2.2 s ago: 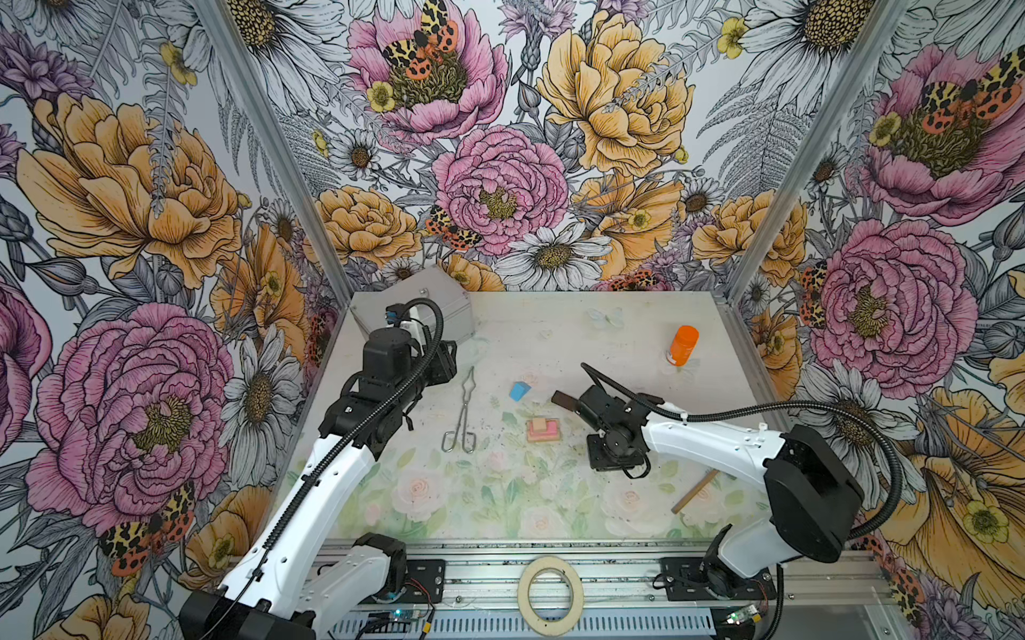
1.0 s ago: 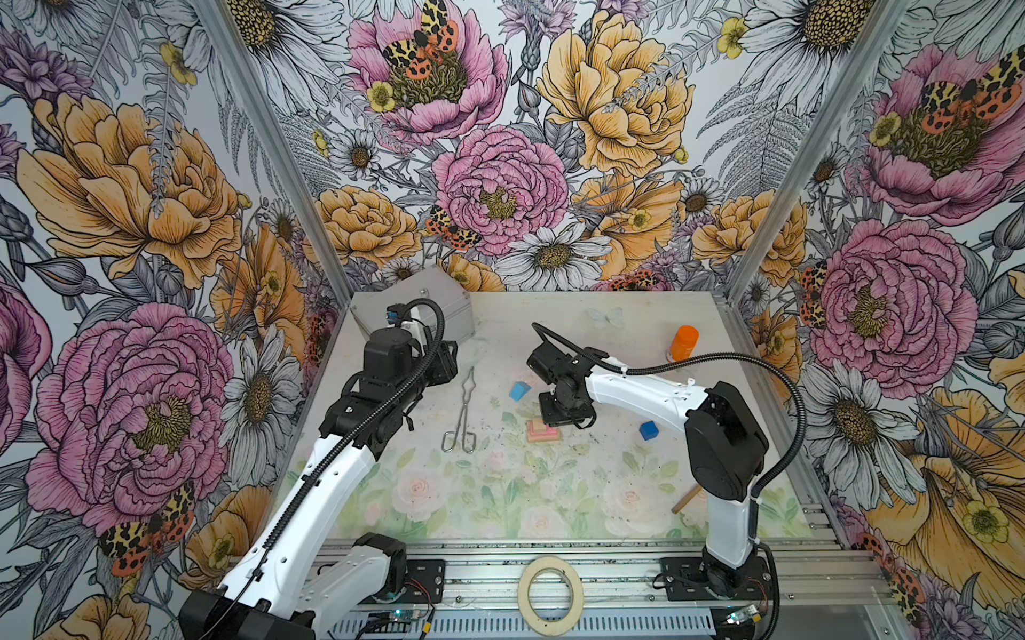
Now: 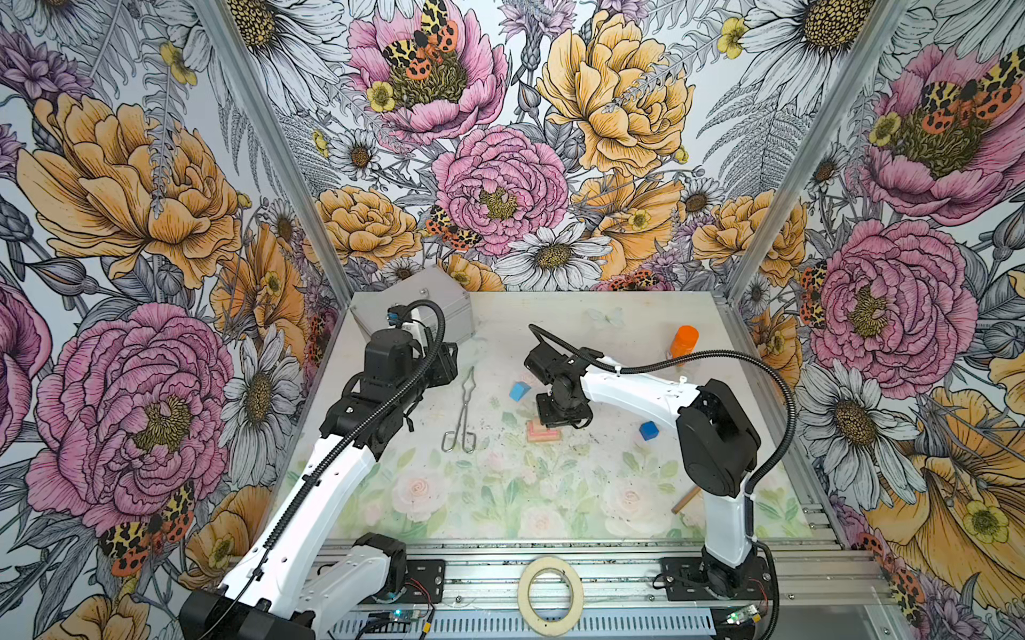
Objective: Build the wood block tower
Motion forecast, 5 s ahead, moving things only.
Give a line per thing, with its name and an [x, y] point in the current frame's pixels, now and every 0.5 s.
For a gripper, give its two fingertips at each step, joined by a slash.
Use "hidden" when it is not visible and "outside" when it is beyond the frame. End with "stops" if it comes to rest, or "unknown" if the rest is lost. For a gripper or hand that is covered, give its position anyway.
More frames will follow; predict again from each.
robot's left gripper: [431, 352]/[456, 347] [431, 352]/[456, 347] [431, 352]/[456, 347] [431, 352]/[456, 347] [432, 352]/[456, 347] [432, 352]/[456, 347] [431, 352]/[455, 347] [432, 353]/[457, 347] [483, 378]/[496, 377] [508, 409]/[509, 409] [516, 426]/[516, 426]
robot's right gripper: [550, 422]/[562, 420] [550, 423]/[561, 421] [549, 423]/[561, 421] [548, 422]/[560, 421] [547, 423]/[561, 420] [546, 423]/[562, 421] [547, 423]/[563, 421] [546, 415]/[564, 413] [585, 407]/[585, 407] [573, 409]/[574, 409] [567, 415]/[567, 415]

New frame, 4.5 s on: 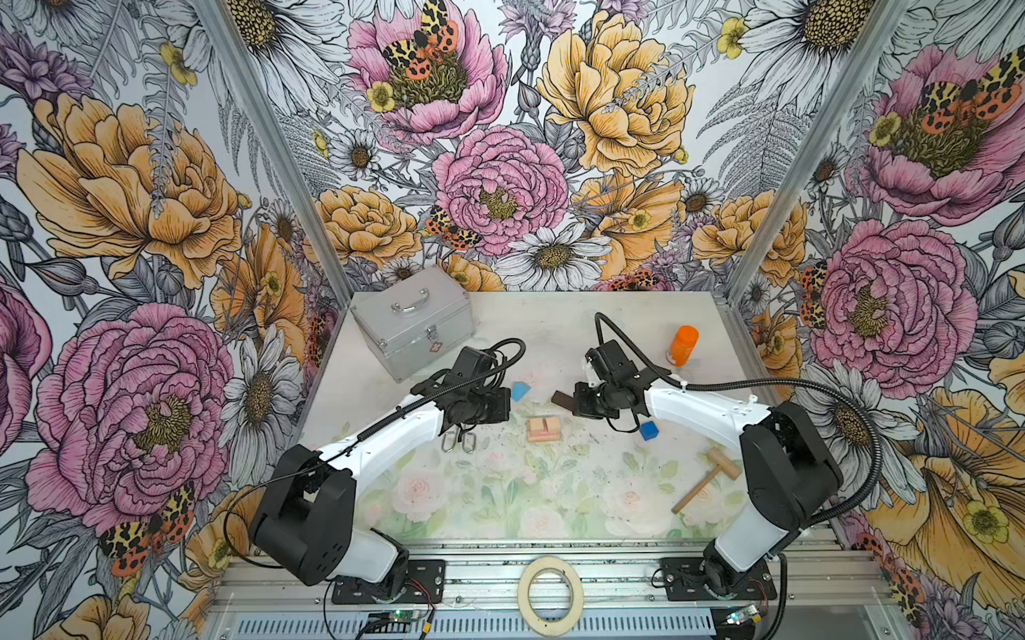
robot's left gripper: [508, 409]/[509, 409] [516, 426]/[516, 426] [520, 428]/[520, 428] [524, 422]/[524, 422] [525, 424]/[525, 424] [528, 419]/[528, 419] [530, 420]/[530, 420] [530, 420]/[530, 420] [531, 414]/[533, 414] [524, 411]/[524, 411] [523, 419]/[523, 419]
robot's right gripper: [573, 409]/[574, 409] [567, 415]/[567, 415] stops

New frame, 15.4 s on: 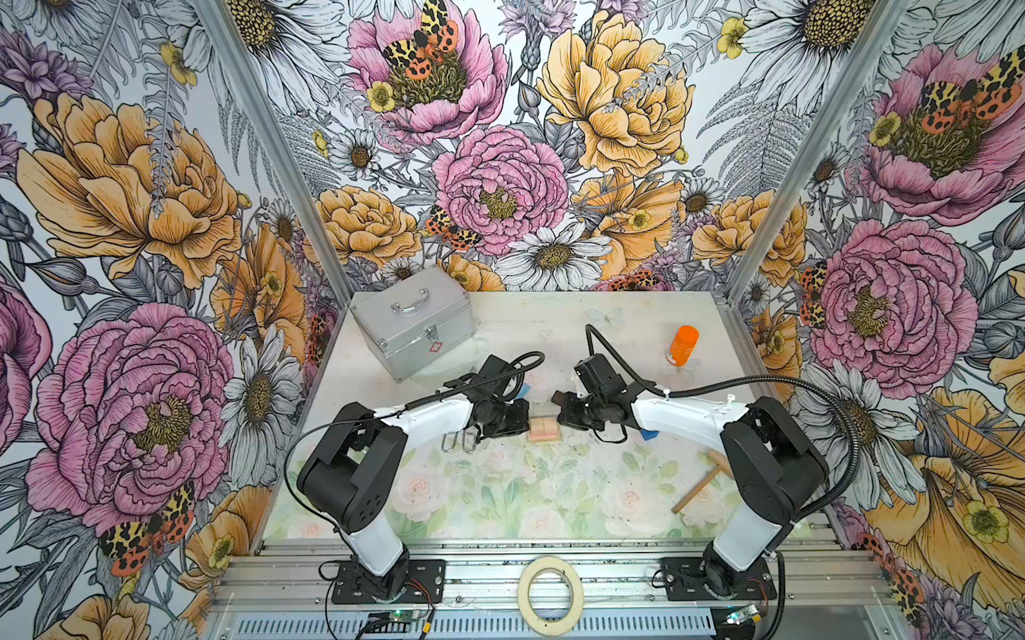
robot's left gripper: [528, 428]/[528, 428] [529, 424]/[529, 424] [529, 423]/[529, 423] [521, 419]/[521, 419] [519, 420]/[519, 420] [519, 420]/[519, 420] [524, 424]/[524, 424] [528, 424]/[528, 424] [529, 425]/[529, 425] [528, 423]/[528, 423] [502, 396]/[502, 396]
robot's right gripper: [559, 419]/[559, 419] [559, 420]/[559, 420] [560, 421]/[560, 421] [560, 421]/[560, 421] [558, 422]/[559, 422] [557, 421]/[558, 421] [563, 417]/[563, 417] [565, 417]/[566, 417] [566, 418]/[566, 418] [568, 416]/[568, 416] [571, 403]/[592, 409]

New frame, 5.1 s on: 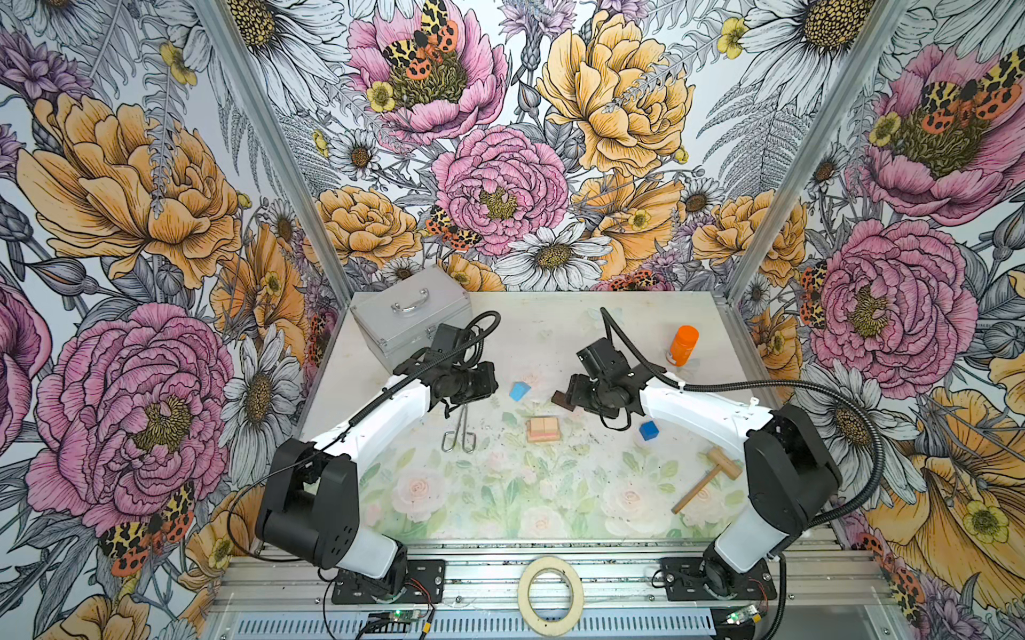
robot's left gripper: [496, 386]/[497, 386] [485, 372]/[485, 372] [481, 371]/[481, 371] stops

